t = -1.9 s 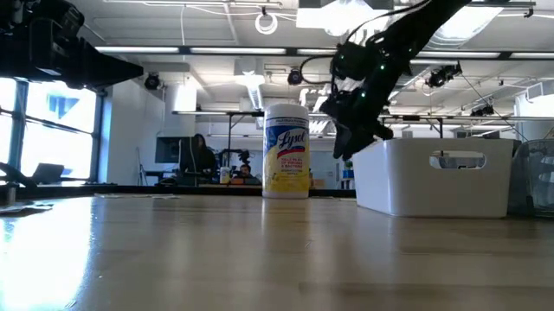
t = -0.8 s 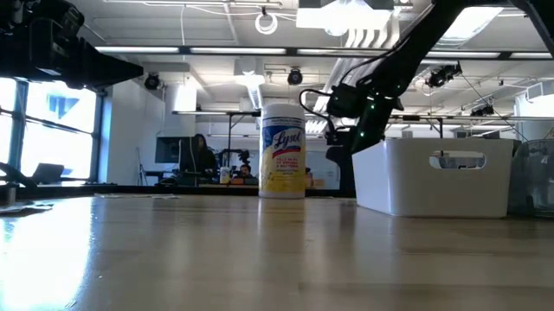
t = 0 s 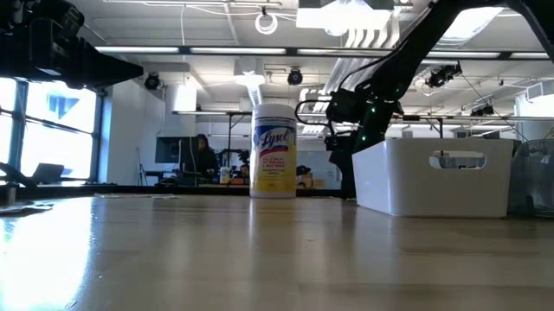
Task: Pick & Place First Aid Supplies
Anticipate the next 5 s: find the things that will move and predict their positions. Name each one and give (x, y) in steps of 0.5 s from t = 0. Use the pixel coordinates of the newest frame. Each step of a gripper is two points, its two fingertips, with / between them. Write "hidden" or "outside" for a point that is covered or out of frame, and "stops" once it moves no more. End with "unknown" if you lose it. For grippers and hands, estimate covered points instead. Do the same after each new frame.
robot's right gripper: (344, 199)/(349, 198) (345, 201)/(348, 200) (345, 201)/(346, 200) (345, 166)/(345, 166) (359, 122)/(359, 122) (380, 142)/(380, 142) (386, 163)/(390, 161) (373, 106)/(383, 103) (372, 164)/(382, 162) (376, 193)/(386, 191) (378, 202)/(387, 202)

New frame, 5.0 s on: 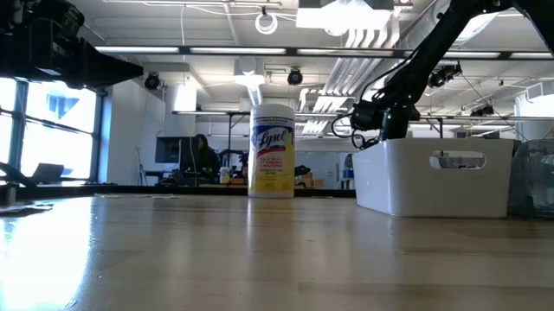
small white packet: hidden hidden hidden (430, 118) (496, 136) hidden hidden hidden hidden hidden hidden
robot's right gripper: (378, 202)/(387, 202) (386, 204)/(387, 204) (393, 187)/(393, 187) (410, 130)/(410, 130) (479, 123)/(480, 123) (487, 172)/(491, 172) (407, 98)/(417, 102) (346, 101)/(353, 106) (336, 161)/(343, 162) (321, 187)/(327, 187) (321, 191)/(326, 191)

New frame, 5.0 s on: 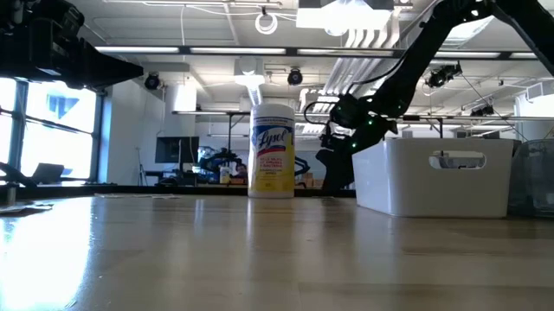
small flat packet: (322, 198) (322, 198) (322, 198) (322, 198) (327, 198) (335, 198) (334, 198) (353, 190) (422, 160) (490, 135) hidden
robot's right gripper: (321, 192)/(326, 192) (328, 198)/(332, 196) (351, 200)/(354, 198) (314, 188)/(318, 187) (337, 199)/(341, 198) (331, 192)/(335, 192) (337, 206)/(340, 204) (338, 200)/(338, 200) (374, 134)/(374, 134) (478, 133)/(478, 133) (509, 176)/(510, 175)

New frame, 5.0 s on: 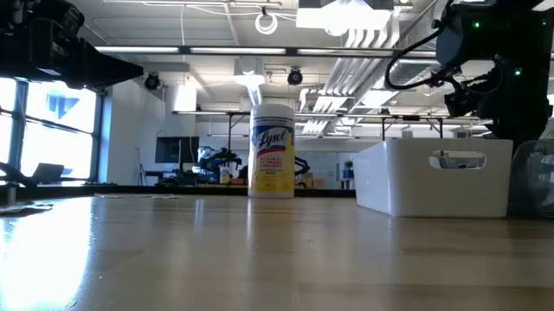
robot's left gripper: (143, 73)/(143, 73) (143, 73)/(143, 73) (143, 73)/(143, 73) (143, 73)/(143, 73) (143, 49)/(143, 49) (161, 70)/(161, 70) (185, 133)/(194, 131) (190, 178)/(201, 180) (179, 191)/(191, 193) (177, 195)/(187, 198) (182, 198)/(183, 198)
robot's right gripper: (509, 176)/(510, 176) (411, 82)/(415, 87) (330, 36)/(332, 43) outside/(313, 9) outside outside outside outside outside stops

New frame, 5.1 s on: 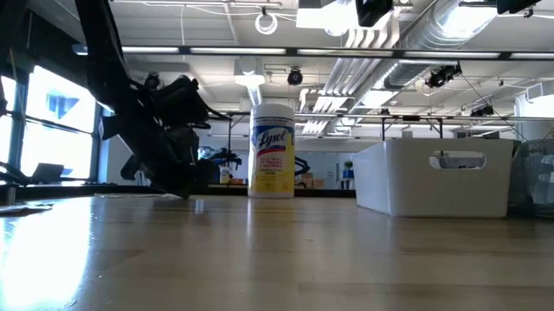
square white printed packet: (173, 197) (181, 198) (181, 198) (181, 198) (181, 198) (191, 188) (225, 153) (255, 101) (254, 69) (280, 63) (310, 59)
robot's left gripper: (185, 196)/(185, 196) (208, 177)/(208, 177) (195, 181)/(199, 181) (193, 192)/(201, 193) (192, 198)/(192, 198) (209, 184)/(209, 184) (232, 140)/(232, 140) (255, 80)/(255, 80) (242, 48)/(242, 48) (247, 37)/(247, 37) (248, 43)/(243, 34)
robot's right gripper: outside outside outside outside outside outside outside (287, 51)/(287, 50) (268, 80)/(272, 71) (258, 62)/(259, 61) (269, 76)/(269, 76)

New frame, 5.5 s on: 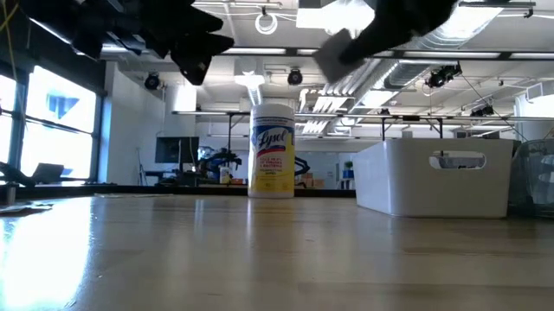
square white printed packet: (338, 56) (460, 105) (499, 132) (509, 154) hidden hidden hidden hidden hidden hidden hidden
thin white packet: (156, 195) (156, 195) (156, 195) (156, 195) (156, 195) (156, 195) (156, 195) (156, 195) (158, 193) (162, 189) (166, 185)
robot's left gripper: (234, 40)/(225, 24) (236, 55)/(232, 44) (232, 65)/(229, 54) (232, 67)/(228, 55) (230, 71)/(227, 60) (227, 79)/(224, 68) (166, 124)/(172, 124) (143, 161)/(155, 161) (142, 186)/(155, 187) (144, 192)/(154, 193) (152, 193)/(153, 193)
robot's right gripper: (336, 61)/(336, 61) (459, 105)/(459, 105) (505, 126)/(505, 126) (517, 145)/(517, 145) (533, 167)/(534, 165) (508, 144)/(511, 139) (406, 95)/(409, 96) (305, 45)/(307, 53) (297, 68)/(300, 74) stops

